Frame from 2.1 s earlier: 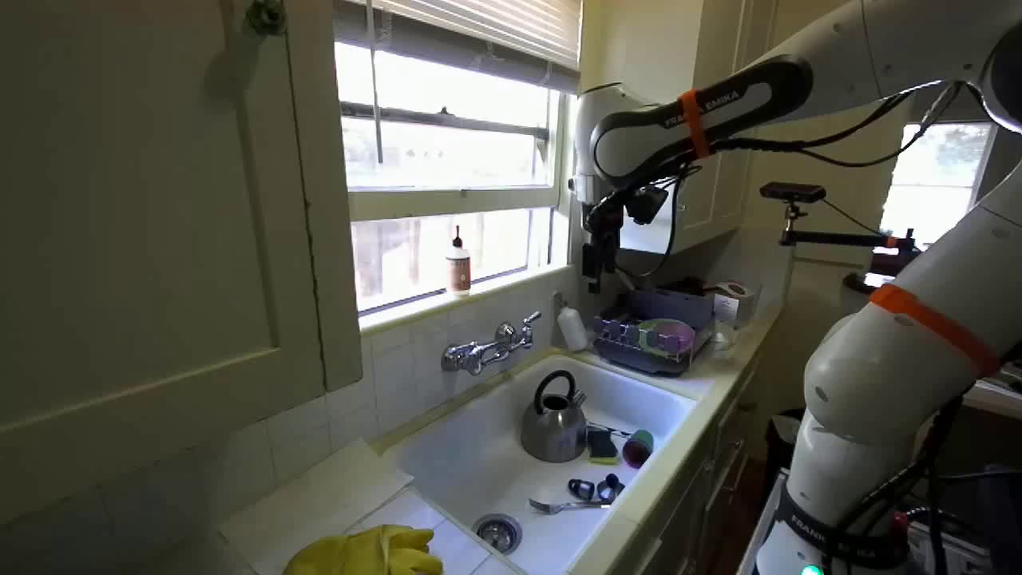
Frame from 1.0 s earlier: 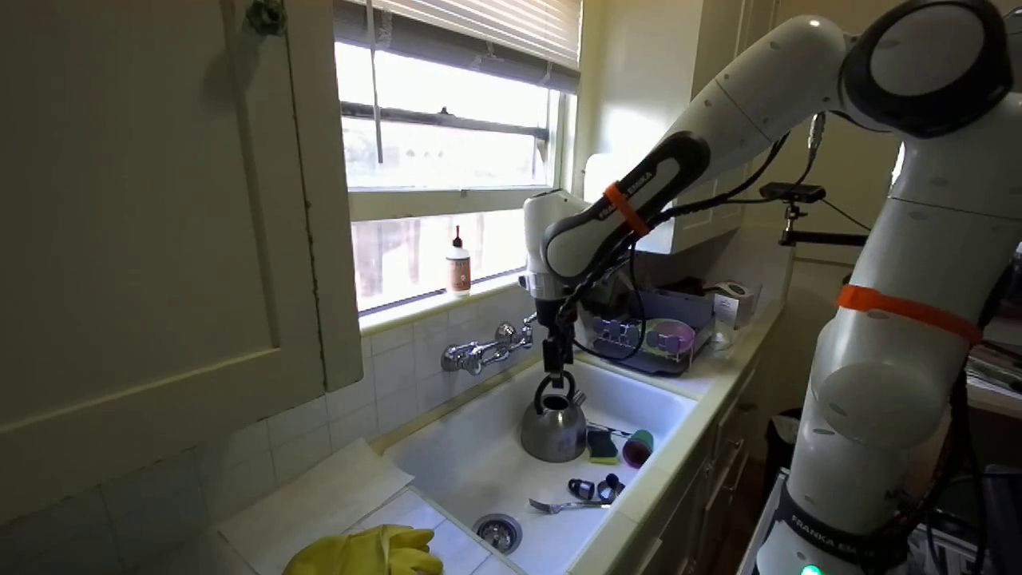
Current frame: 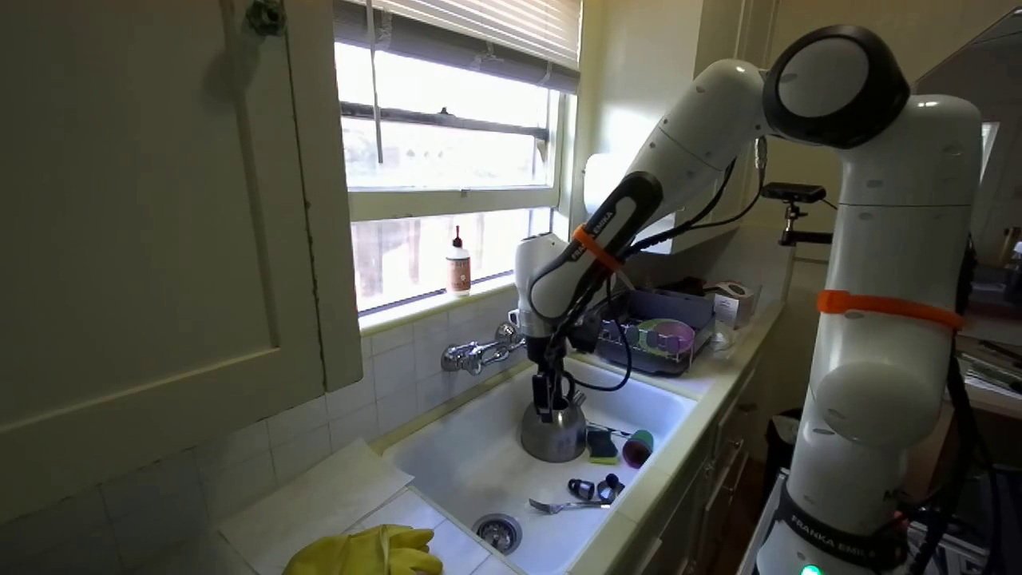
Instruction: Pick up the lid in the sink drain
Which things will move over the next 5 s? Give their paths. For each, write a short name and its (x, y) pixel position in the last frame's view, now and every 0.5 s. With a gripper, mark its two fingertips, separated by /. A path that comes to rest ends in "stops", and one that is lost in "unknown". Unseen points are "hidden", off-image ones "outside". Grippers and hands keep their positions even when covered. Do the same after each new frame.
gripper: (557, 398)/(550, 421) (531, 448)/(523, 474) (520, 473)/(511, 500) (516, 483)/(507, 507) (506, 513)/(503, 522) (500, 529)/(500, 530) (500, 531)/(499, 532) (497, 534)/(497, 534) (492, 533)/(492, 533) stops

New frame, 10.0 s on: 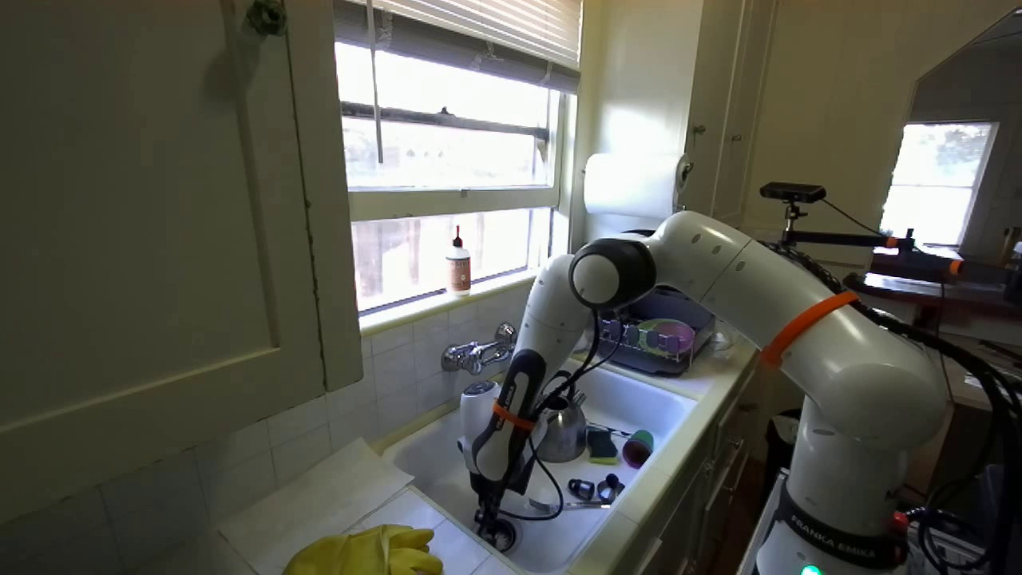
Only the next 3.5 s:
gripper: (493, 531)/(493, 531) (494, 532)/(493, 532) (494, 532)/(493, 533) (493, 533)/(493, 534) (498, 528)/(497, 528) (502, 504)/(494, 518) (513, 492)/(491, 515) (517, 488)/(494, 512)

